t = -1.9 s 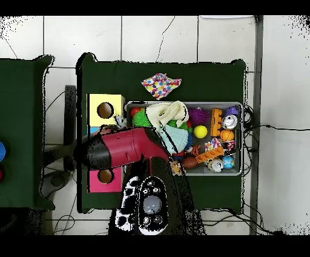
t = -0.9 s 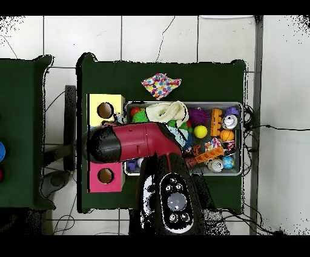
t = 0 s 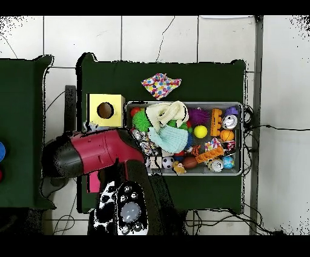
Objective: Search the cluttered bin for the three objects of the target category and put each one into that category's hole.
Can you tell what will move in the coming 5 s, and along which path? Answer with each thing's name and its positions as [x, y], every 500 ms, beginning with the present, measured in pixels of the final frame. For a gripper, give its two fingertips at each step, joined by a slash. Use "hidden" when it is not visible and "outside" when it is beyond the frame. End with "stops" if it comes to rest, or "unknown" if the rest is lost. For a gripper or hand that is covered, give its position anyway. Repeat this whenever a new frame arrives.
crushed clear plastic bottle: [92, 129] [97, 131] [102, 130] [102, 130] [102, 130] [102, 130] [103, 131] [104, 132] [110, 133] [113, 133] [113, 135]
gripper: [96, 133]/[101, 133] [101, 134]/[106, 135] [104, 133]/[109, 133] [104, 131]/[109, 132] [104, 131]/[109, 131] [104, 131]/[109, 131] [104, 131]/[109, 131] [105, 132]/[110, 132] [111, 134]/[116, 134] [114, 134]/[119, 134] [114, 135]/[118, 136]

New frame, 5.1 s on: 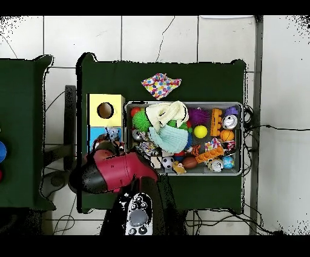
crushed clear plastic bottle: [113, 135] [110, 142] [109, 144] stops
gripper: [114, 136]/[118, 136] [112, 143]/[117, 144] [112, 147]/[116, 147] [112, 147]/[116, 147] [112, 147]/[116, 147] [112, 147]/[116, 147] [110, 149]/[120, 149] [111, 150]/[121, 151] [111, 149]/[122, 150] [118, 147]/[128, 149] [116, 146]/[126, 147]

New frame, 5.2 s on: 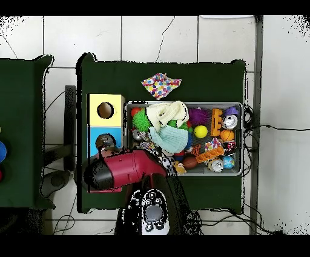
gripper: [116, 145]/[126, 147] [118, 143]/[129, 145] [131, 135]/[141, 138] [147, 131]/[157, 133] [166, 131]/[176, 133] [197, 135]/[208, 136] [218, 137]/[229, 137] [209, 127]/[219, 126] [194, 130]/[203, 127] [196, 141]/[205, 138] [204, 146]/[213, 144]

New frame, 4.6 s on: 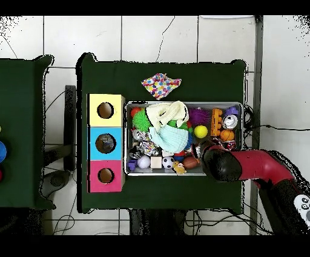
long orange toy block: [209, 155] [209, 155] [209, 155] [209, 154] [210, 152] [209, 151] [205, 149] [186, 145] [165, 142] [157, 145] [162, 146]
light blue cloth: [169, 139] [169, 139] [169, 139] [169, 139] [169, 139] [169, 139] [169, 139] [162, 136] [155, 134] stops
crushed silver can: [215, 165] [215, 165] [215, 165] [215, 165] [213, 164] [212, 164] [206, 163] [204, 163] stops
gripper: [197, 142]/[207, 140] [206, 148]/[215, 145] [208, 152]/[218, 149] [209, 150]/[218, 148] [210, 148]/[218, 147] [211, 147]/[217, 146] [209, 145]/[215, 144] [188, 133]/[188, 133] [170, 134]/[170, 134] [164, 140]/[164, 140] [164, 144]/[171, 141]

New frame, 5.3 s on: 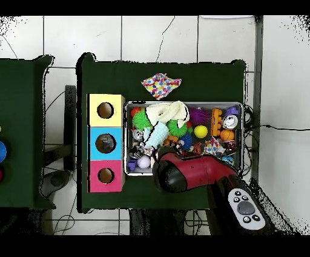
gripper: [163, 144]/[172, 140] [168, 144]/[177, 140] [201, 147]/[211, 145] [215, 152]/[225, 151] [213, 157]/[223, 154] [200, 159]/[209, 156] [201, 156]/[210, 153] [201, 155]/[210, 152] [200, 152]/[208, 150] [201, 148]/[209, 146] [201, 148]/[209, 146]

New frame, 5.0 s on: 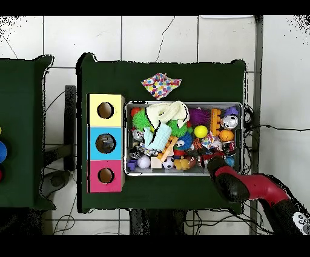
crumpled polka-dot wrapper: [212, 142] [213, 140] [217, 136] [214, 140] [213, 142] [211, 142] stops
yellow plush animal: [182, 164] [182, 164] [182, 164] [182, 164] [182, 164] [182, 164] [182, 163] [182, 160] [186, 157] stops
crushed clear plastic bottle: [217, 153] [218, 151] [220, 149] [220, 150] [220, 152] [216, 155] [214, 156] [212, 156] [212, 157] [212, 156] [214, 156]
gripper: [201, 148]/[209, 146] [203, 148]/[211, 144] [211, 144]/[220, 140] [217, 146]/[225, 142] [218, 155]/[227, 151] [215, 159]/[224, 155] [213, 158]/[221, 154] [209, 157]/[217, 154] [211, 159]/[220, 156] [212, 159]/[220, 156] [215, 159]/[223, 156]

